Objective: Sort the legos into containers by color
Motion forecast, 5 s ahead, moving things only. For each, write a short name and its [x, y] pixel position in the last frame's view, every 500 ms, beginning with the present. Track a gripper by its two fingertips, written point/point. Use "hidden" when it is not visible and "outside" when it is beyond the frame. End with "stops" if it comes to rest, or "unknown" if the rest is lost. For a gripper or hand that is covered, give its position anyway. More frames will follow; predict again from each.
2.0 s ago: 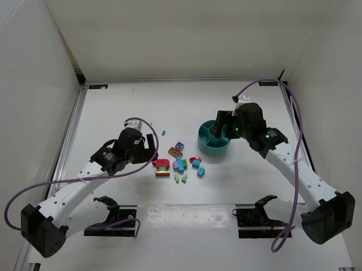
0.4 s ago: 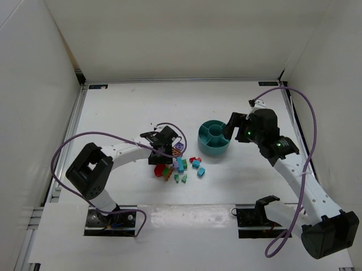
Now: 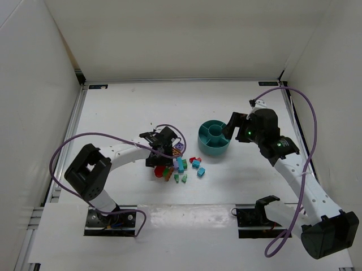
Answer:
large rounded red lego: [159, 170] [157, 173] [156, 172] [166, 135] [175, 120] [181, 121] [180, 121] [180, 120] [177, 119] [165, 118] [163, 118]
green square lego brick: [166, 172] [162, 177] [161, 176] [169, 140] [179, 128] [187, 127] [186, 128] [186, 126] [188, 126] [194, 129] [218, 127]
orange-brown lego plate: [169, 174] [164, 180] [164, 179] [173, 142] [183, 129] [190, 128] [189, 130] [190, 128] [191, 127] [199, 130] [222, 128]
robot's left gripper: [154, 166]/[168, 165] [151, 174]/[164, 174] [151, 173]/[164, 172] [159, 133]/[173, 130] [169, 124]/[182, 120] [175, 126]/[187, 121] [175, 127]/[186, 121] [176, 125]/[186, 118] [176, 125]/[186, 118] [160, 123]/[170, 116] [167, 118]/[180, 112]
robot's right gripper: [223, 130]/[239, 132] [222, 132]/[239, 133] [221, 133]/[237, 134] [204, 139]/[218, 133] [184, 142]/[193, 129] [180, 134]/[189, 121] [182, 129]/[188, 118] [182, 128]/[185, 123] [182, 128]/[185, 123] [188, 134]/[192, 130] [209, 125]/[213, 123]

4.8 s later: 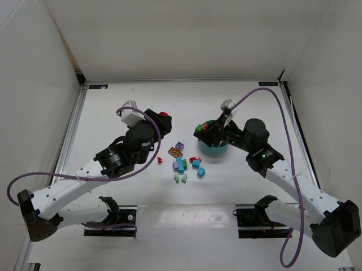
large rounded red lego: [163, 118] hidden hidden hidden [215, 129] [216, 131] [216, 133] [215, 133] hidden hidden [215, 133]
green square lego brick: [199, 128] [242, 125] [253, 128] [259, 132] [259, 132] [259, 132] [259, 132] [254, 130] [230, 125] [216, 122] [212, 119]
orange-brown lego plate: [204, 128] [245, 127] [254, 132] [259, 135] [259, 135] [259, 135] [259, 135] [255, 134] [233, 128] [219, 123] [216, 120]
robot's left gripper: [158, 123]/[169, 116] [192, 115]/[205, 114] [211, 123]/[223, 125] [213, 124]/[225, 126] [212, 125]/[225, 127] [210, 127]/[225, 128] [212, 127]/[222, 128] [208, 127]/[220, 128] [209, 125]/[220, 134] [212, 132]/[220, 142] [213, 127]/[221, 135]
robot's right gripper: [194, 132]/[198, 128] [238, 125]/[243, 125] [257, 131]/[262, 133] [255, 132]/[260, 133] [255, 132]/[260, 133] [255, 131]/[260, 133] [255, 131]/[260, 133] [253, 131]/[258, 133] [218, 131]/[222, 130] [215, 119]/[217, 119] [208, 119]/[209, 119]

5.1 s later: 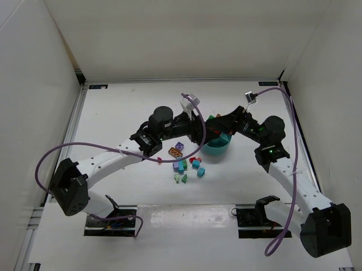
green square lego brick: [212, 119] [211, 117] [209, 115] [208, 116] [208, 120] [208, 122] [205, 123] [204, 131] [203, 139] [204, 145] [205, 148]
orange-brown lego plate: [215, 120] [215, 118] [213, 117] [212, 118] [212, 122] [212, 124] [209, 125] [208, 134] [207, 143] [206, 149] [207, 152]
robot's left gripper: [211, 127]/[219, 135] [207, 121]/[213, 127] [207, 119]/[214, 126] [207, 122]/[212, 126] [209, 126]/[212, 130] [206, 127]/[210, 131] [206, 127]/[210, 131] [204, 133]/[208, 138] [199, 143]/[202, 149] [200, 148]/[202, 155] [198, 149]/[200, 155]
robot's right gripper: [207, 119]/[208, 119] [205, 118]/[206, 118] [205, 115]/[205, 115] [203, 116]/[203, 116] [205, 120]/[206, 120] [209, 123]/[212, 121] [214, 126]/[217, 121] [214, 132]/[218, 126] [218, 133]/[222, 126] [205, 142]/[208, 135] [203, 147]/[205, 140]

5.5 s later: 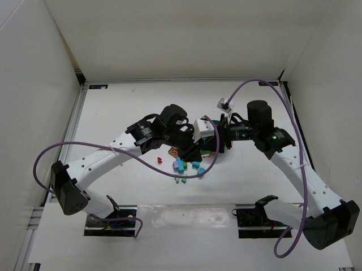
green square lego brick: [206, 150] [206, 150] [207, 149] [207, 146] [207, 143] [216, 129] [219, 134] [222, 141] [221, 141] [221, 142] [218, 145]
orange-brown lego plate: [207, 155] [207, 154] [207, 153] [207, 152] [207, 151] [205, 151] [197, 141] [189, 131] [189, 130] [189, 131] [192, 132]
robot's left gripper: [200, 152]/[202, 159] [199, 151]/[201, 158] [199, 151]/[201, 157] [199, 150]/[200, 157] [199, 150]/[201, 157] [197, 150]/[199, 157] [184, 133]/[189, 137] [183, 133]/[188, 136] [183, 132]/[188, 136] [182, 135]/[188, 138] [185, 134]/[190, 137]
robot's right gripper: [201, 147]/[204, 141] [202, 148]/[204, 142] [202, 148]/[204, 143] [202, 148]/[204, 143] [202, 147]/[204, 143] [218, 126]/[220, 124] [226, 131]/[231, 131] [220, 140]/[226, 139] [219, 140]/[224, 138] [218, 141]/[224, 140] [215, 140]/[225, 138]

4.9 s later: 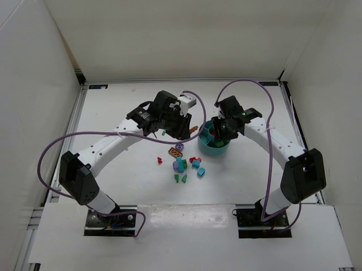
orange-brown lego plate: [191, 131] [195, 131] [199, 131] [201, 132] [202, 134] [203, 133] [203, 134] [203, 134] [203, 137] stops
robot's left gripper: [185, 134]/[190, 137] [188, 132]/[193, 135] [191, 134]/[196, 137] [196, 134]/[202, 136] [197, 135]/[203, 137] [197, 135]/[203, 137] [195, 138]/[201, 140] [197, 132]/[204, 135] [196, 135]/[201, 137] [158, 126]/[177, 131] [162, 145]/[179, 150]
robot's right gripper: [216, 141]/[224, 139] [220, 136]/[231, 135] [240, 129]/[252, 130] [241, 130]/[253, 132] [241, 130]/[253, 133] [241, 130]/[253, 133] [240, 130]/[252, 132] [240, 129]/[252, 132] [238, 129]/[250, 131] [224, 134]/[237, 133] [223, 137]/[236, 136]

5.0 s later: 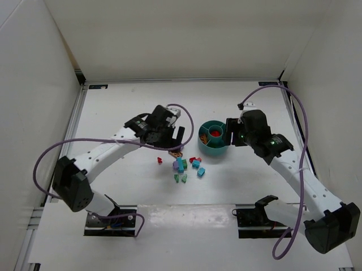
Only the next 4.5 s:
purple, blue and green lego stack: [180, 165] [180, 165] [179, 166] [177, 169] [177, 169] [179, 156] [186, 130] [189, 128] stops
robot's left gripper: [162, 145]/[179, 150] [176, 154]/[185, 156] [173, 159]/[182, 160] [175, 162]/[179, 162] [174, 164]/[179, 164] [176, 147]/[181, 147] [181, 119]/[186, 119] stops
robot's right gripper: [223, 137]/[236, 136] [223, 141]/[237, 141] [225, 142]/[238, 142] [226, 143]/[240, 142] [228, 142]/[242, 142] [222, 142]/[235, 140] [199, 143]/[208, 135] [191, 135]/[199, 127] [192, 131]/[195, 128] [192, 130]/[195, 128]

